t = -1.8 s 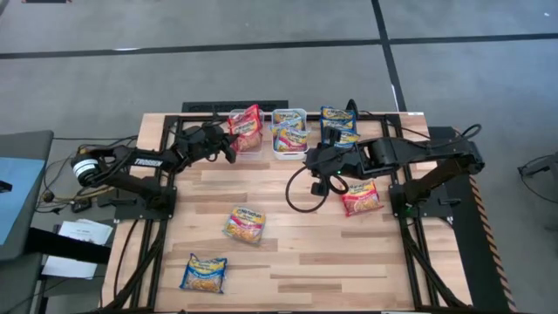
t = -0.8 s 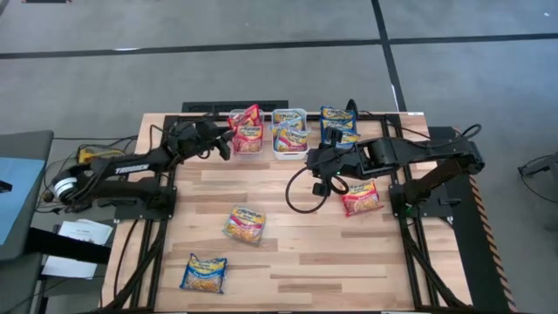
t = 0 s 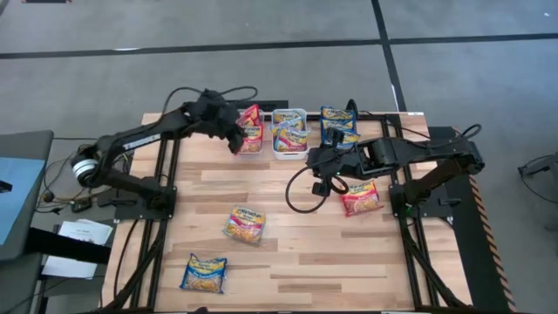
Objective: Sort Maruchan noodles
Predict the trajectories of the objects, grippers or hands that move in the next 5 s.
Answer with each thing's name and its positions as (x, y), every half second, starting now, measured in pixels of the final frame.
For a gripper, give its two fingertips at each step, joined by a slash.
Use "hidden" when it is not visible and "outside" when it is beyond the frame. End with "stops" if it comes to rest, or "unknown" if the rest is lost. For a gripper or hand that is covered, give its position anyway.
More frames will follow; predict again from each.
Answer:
robot's left gripper: (245, 129)/(248, 133) (246, 146)/(250, 151) (245, 151)/(248, 155) (242, 149)/(245, 154) (244, 143)/(247, 147) (232, 141)/(235, 145) (209, 160)/(212, 164) (210, 164)/(213, 168) (214, 162)/(217, 166) stops
robot's right gripper: (306, 163)/(309, 154) (308, 165)/(310, 155) (308, 166)/(310, 157) (308, 166)/(310, 157) (312, 166)/(315, 157) (332, 170)/(334, 161) (312, 191)/(313, 183) (290, 194)/(291, 185) (265, 191)/(267, 178) (247, 199)/(249, 187) (250, 207)/(252, 196)

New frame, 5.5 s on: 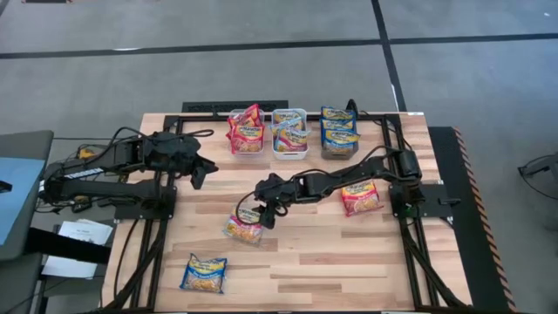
light blue Maruchan noodle packet: (245, 225) (246, 224) (246, 224) (248, 222) (254, 212) (267, 187) (276, 169) (284, 152) (286, 138) stops
robot's right gripper: (252, 211)/(255, 200) (251, 215)/(254, 205) (253, 221)/(256, 211) (257, 216)/(258, 216) (262, 206)/(262, 206) (274, 185)/(274, 184) (281, 170)/(281, 170) (290, 148)/(290, 148) (295, 133)/(295, 133) (291, 135)/(291, 134) (294, 135)/(295, 129)

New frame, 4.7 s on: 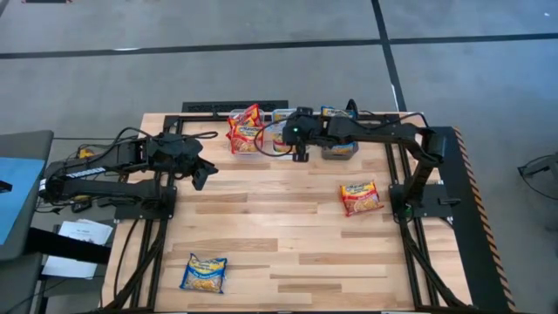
robot's right gripper: (291, 135)/(291, 133) (297, 135)/(299, 126) (299, 151)/(302, 142) (298, 153)/(301, 145) (301, 154)/(304, 147) (297, 133)/(301, 124) (295, 127)/(300, 119) (291, 134)/(295, 126) (290, 134)/(295, 127) (300, 130)/(304, 122) (322, 149)/(326, 141)

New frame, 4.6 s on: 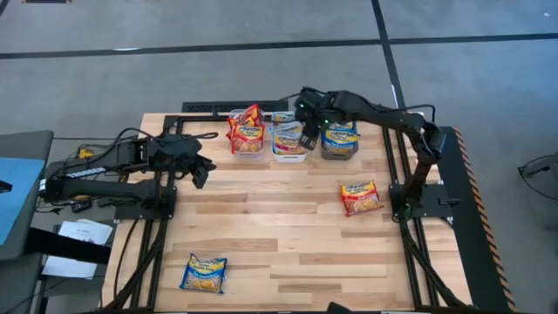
red Maruchan noodle packet: (360, 198) (360, 198) (360, 198) (360, 198) (360, 198) (360, 198) (361, 198) (360, 198) (345, 199) (320, 196) (288, 188)
robot's right gripper: (304, 133)/(308, 125) (326, 154)/(330, 145) (352, 174)/(356, 166) (364, 189)/(370, 177) (364, 198)/(370, 185) (370, 204)/(376, 191) (366, 207)/(372, 195) (367, 203)/(370, 200) (352, 201)/(352, 200) (329, 199)/(329, 198) (300, 190)/(300, 190)

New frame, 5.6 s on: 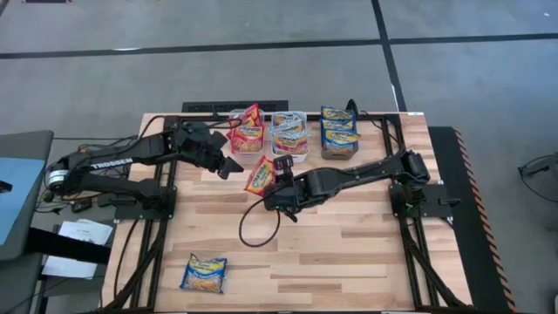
red Maruchan noodle packet: (262, 178) (260, 177) (258, 176) (255, 174) (255, 174) (256, 176) (251, 145) (248, 132) stops
robot's left gripper: (238, 165)/(243, 168) (251, 167)/(255, 170) (254, 169)/(257, 172) (255, 170)/(256, 172) (254, 171)/(256, 174) (253, 169)/(254, 172) (244, 145)/(246, 150) (234, 119)/(235, 125) (239, 125)/(239, 131) (242, 134)/(242, 140) (243, 136)/(243, 141)
robot's right gripper: (277, 177)/(277, 177) (275, 175)/(274, 174) (269, 172)/(269, 171) (269, 172)/(269, 170) (271, 174)/(270, 168) (277, 184)/(275, 173) (294, 179)/(296, 168) (296, 178)/(297, 166) (297, 165)/(300, 154) (300, 162)/(303, 151) (300, 161)/(303, 150)

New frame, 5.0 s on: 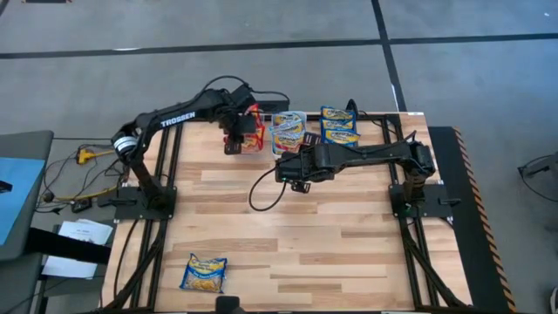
robot's left gripper: (243, 136)/(243, 141) (245, 141)/(245, 146) (245, 139)/(246, 145) (241, 135)/(243, 145) (235, 135)/(237, 145) (222, 157)/(224, 166) (199, 180)/(203, 186) (195, 193)/(198, 201) (199, 218)/(199, 228) (200, 234)/(200, 247) (203, 252)/(201, 265)
robot's right gripper: (300, 161)/(303, 150) (301, 161)/(304, 150) (301, 161)/(304, 150) (301, 161)/(304, 150) (313, 163)/(316, 152) (334, 177)/(337, 167) (336, 195)/(338, 185) (326, 228)/(328, 217) (313, 251)/(317, 240) (308, 263)/(311, 251) (304, 270)/(307, 259)

